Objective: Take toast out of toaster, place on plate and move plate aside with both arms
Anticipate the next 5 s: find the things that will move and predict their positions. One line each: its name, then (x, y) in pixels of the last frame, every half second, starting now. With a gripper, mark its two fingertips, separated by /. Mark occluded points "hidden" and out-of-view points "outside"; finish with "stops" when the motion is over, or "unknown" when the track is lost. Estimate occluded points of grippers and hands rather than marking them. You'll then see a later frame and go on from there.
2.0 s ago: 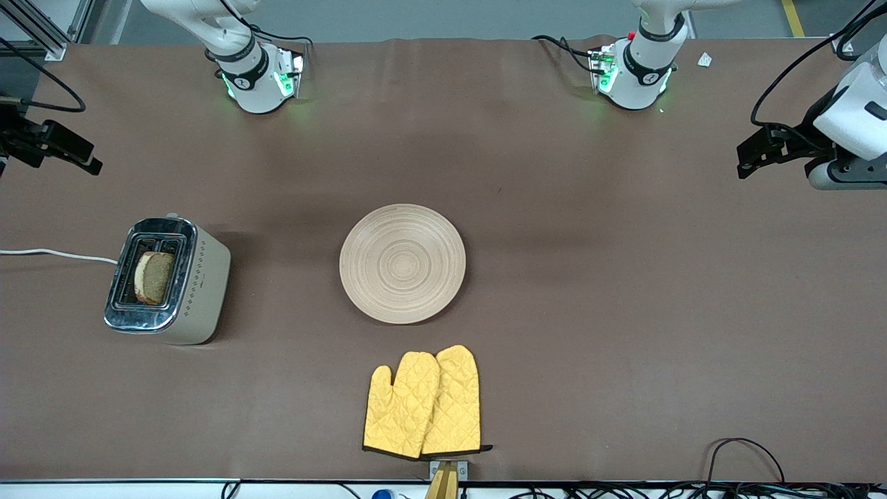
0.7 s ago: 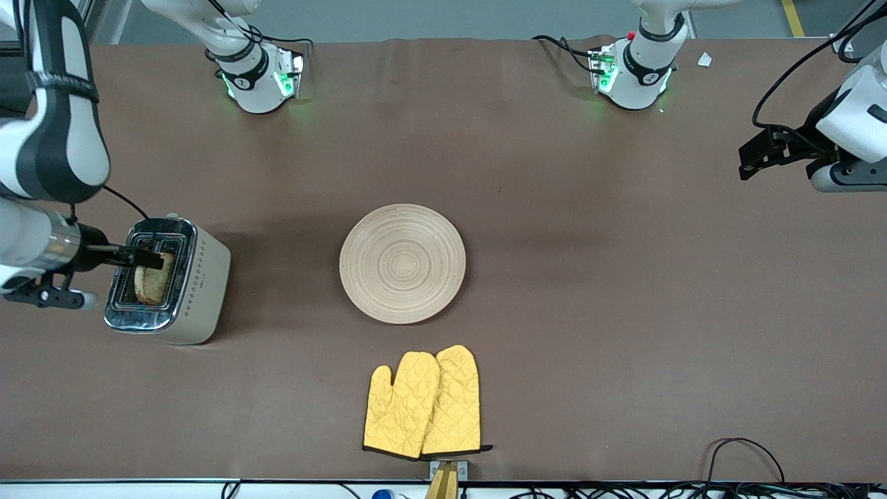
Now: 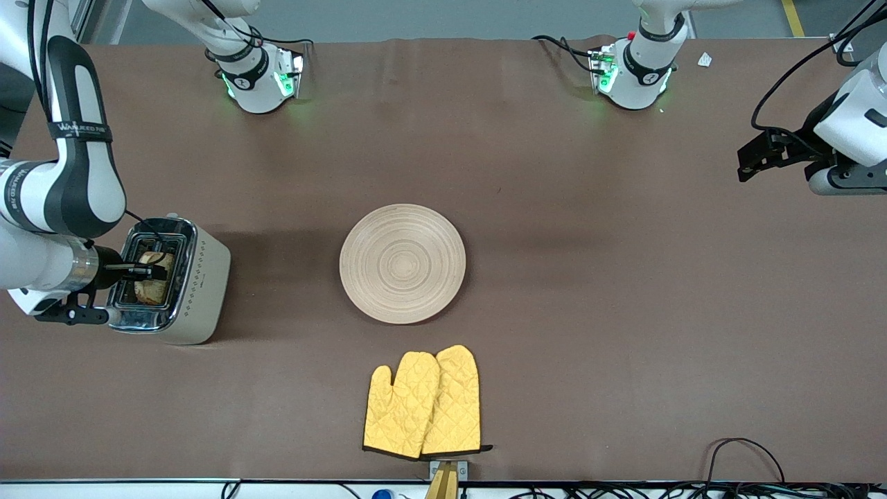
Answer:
slice of toast: (155, 277) (158, 277) (218, 271) (278, 264) (333, 263) (379, 268) (411, 271) (398, 268) (385, 265) stops
robot's left gripper: (743, 176)/(804, 176) (743, 176)/(804, 176) (743, 176)/(804, 176) (744, 176)/(804, 176) (747, 178)/(807, 177) (745, 185)/(804, 183) (724, 197)/(782, 197) (681, 201)/(734, 207) (618, 236)/(660, 245) (569, 266)/(595, 283) (513, 276)/(527, 289)
robot's right gripper: (139, 273)/(163, 274) (145, 276)/(149, 276) (135, 261)/(138, 261) (227, 249)/(230, 249) (325, 260)/(328, 260) (395, 265)/(398, 265) (396, 261)/(413, 266) (361, 262)/(397, 273) (282, 277)/(322, 288) (134, 269)/(181, 273) (47, 242)/(99, 250)

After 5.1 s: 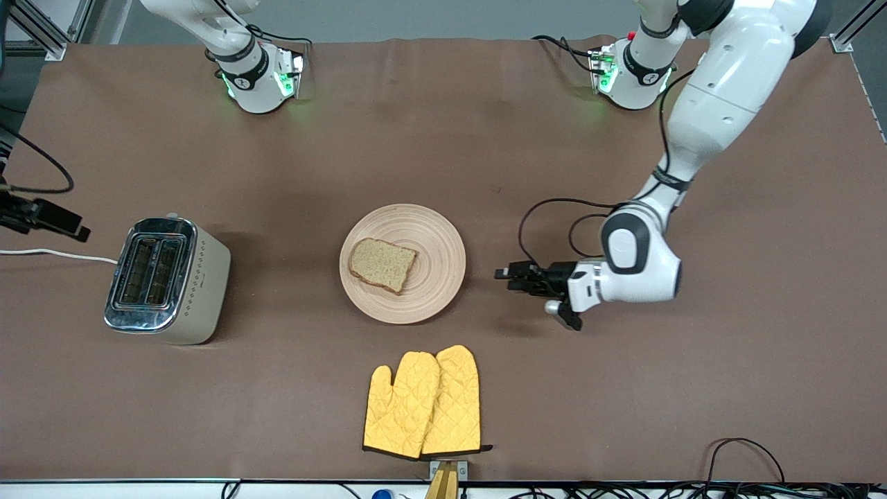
slice of toast: (383, 265) (383, 266) (384, 267) (396, 276) (452, 302) (559, 305) (600, 311) (610, 312) stops
round wooden plate: (402, 263) (402, 264) (403, 265) (416, 274) (476, 301) (585, 302) (625, 307) (634, 308) stops
robot's left gripper: (496, 274)/(508, 285) (461, 267)/(470, 274) (451, 264)/(457, 268) (460, 277)/(462, 278) (535, 303)/(536, 304) (645, 301)/(645, 302) (692, 301)/(692, 302) (686, 299)/(687, 300) (717, 303)/(725, 310) (744, 299)/(772, 307) (715, 251)/(760, 256)
robot's right gripper: (32, 230)/(86, 237) (21, 196)/(75, 203) (18, 194)/(73, 200) (18, 191)/(72, 198) (20, 191)/(75, 197) (28, 184)/(82, 189) stops

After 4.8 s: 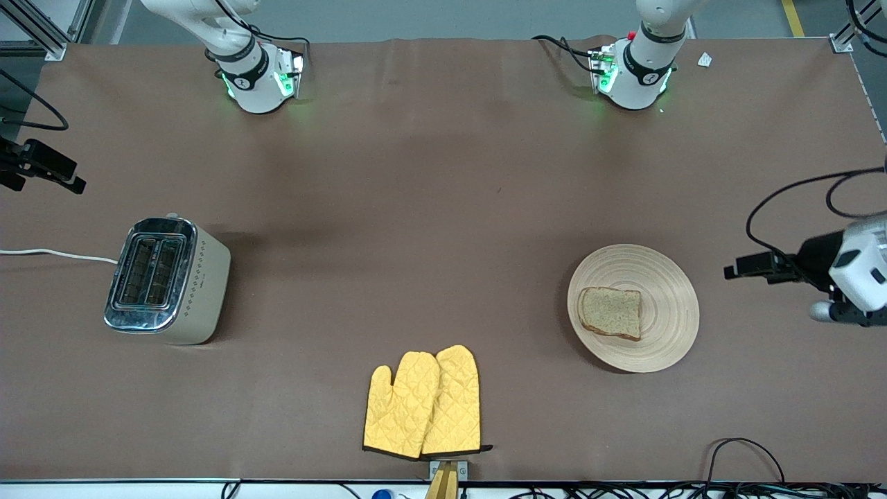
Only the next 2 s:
robot's left gripper: (728, 274)/(766, 279) (716, 231)/(767, 237) (739, 195)/(798, 195) (732, 157)/(791, 158) (734, 153)/(794, 154)
robot's right gripper: (24, 185)/(80, 188) (20, 185)/(77, 187) (5, 178)/(65, 180) stops

